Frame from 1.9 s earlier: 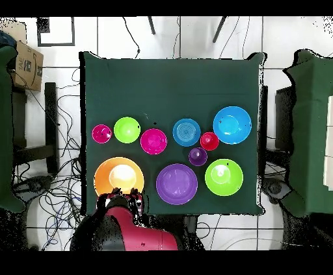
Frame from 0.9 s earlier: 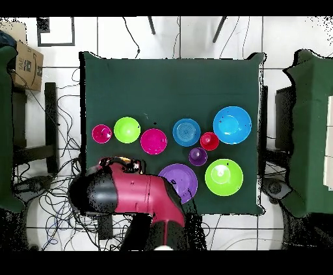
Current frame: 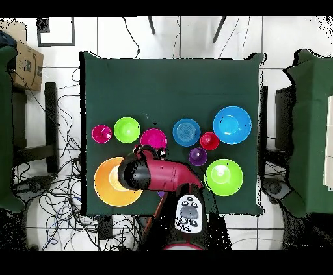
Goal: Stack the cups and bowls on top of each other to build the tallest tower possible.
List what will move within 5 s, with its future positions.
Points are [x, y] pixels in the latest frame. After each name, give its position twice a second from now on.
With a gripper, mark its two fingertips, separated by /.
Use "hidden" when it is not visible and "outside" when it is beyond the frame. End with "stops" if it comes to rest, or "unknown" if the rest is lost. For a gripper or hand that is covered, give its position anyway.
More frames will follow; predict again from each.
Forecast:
gripper: [150, 146]/[160, 147] [153, 148]/[163, 150] [158, 152]/[168, 153] [162, 147]/[172, 149] [168, 148]/[177, 150] [169, 151]/[178, 153] [164, 151]/[174, 153] [153, 161]/[162, 165] [149, 179]/[157, 185] [155, 176]/[162, 183] [161, 164]/[168, 171]

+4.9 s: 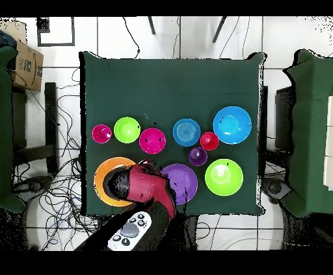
gripper: [160, 167]/[167, 174] [164, 159]/[171, 166] [165, 161]/[171, 168] [165, 163]/[172, 170] [164, 164]/[171, 170] [163, 165]/[170, 171] [166, 167]/[173, 174] stops

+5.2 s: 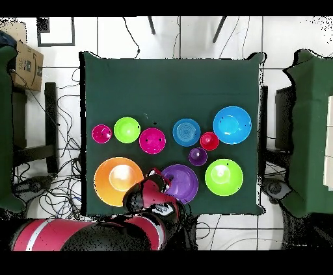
large purple bowl: [178, 185] [178, 185] [180, 184] [180, 183] [177, 191] [174, 201] [177, 196] [183, 187] [187, 183] [194, 181] [203, 179]
gripper: [165, 168]/[171, 175] [165, 168]/[170, 173] [167, 170]/[167, 170] [166, 170]/[167, 170] [163, 182]/[163, 182] [161, 188]/[161, 188] [165, 179]/[165, 179] [172, 168]/[172, 168] [177, 165]/[177, 165] [181, 161]/[181, 161] [192, 159]/[192, 159]

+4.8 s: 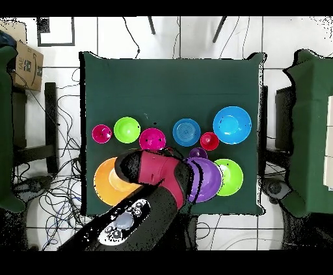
large purple bowl: [199, 180] [207, 176] [209, 171] [209, 165] [213, 161] [216, 160] [216, 160] [216, 158] [216, 156] [215, 154] [214, 152]
gripper: [188, 161]/[188, 161] [198, 157]/[198, 157] [199, 153]/[199, 153] [196, 149]/[196, 149] [201, 147]/[201, 147] [203, 146]/[203, 146] [203, 146]/[203, 146] [202, 144]/[202, 144] [202, 142]/[202, 142] [201, 140]/[201, 140] [200, 138]/[200, 138]

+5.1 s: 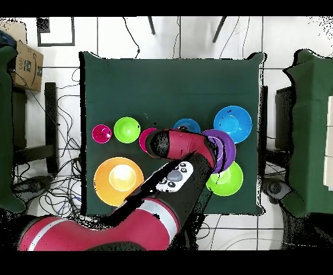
large purple bowl: [214, 151] [214, 152] [213, 152] [213, 153] [213, 154] [214, 155] [215, 156] [218, 157] [221, 157] [221, 157] [220, 162]
gripper: [200, 138]/[200, 138] [200, 138]/[200, 138] [198, 140]/[198, 140] [198, 141]/[198, 141] [198, 142]/[198, 142] [199, 143]/[199, 143] [200, 144]/[200, 144] [202, 145]/[202, 145] [205, 146]/[205, 146] stops

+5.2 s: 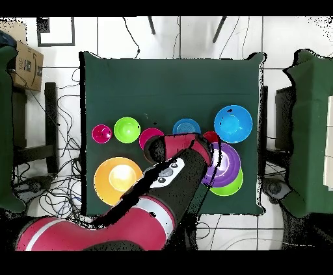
large purple bowl: [219, 165] [217, 164] [217, 157] [217, 148] [215, 146] stops
gripper: [204, 151]/[204, 151] [203, 150]/[203, 150] [205, 142]/[205, 142] [204, 133]/[204, 133] [201, 130]/[201, 130] stops

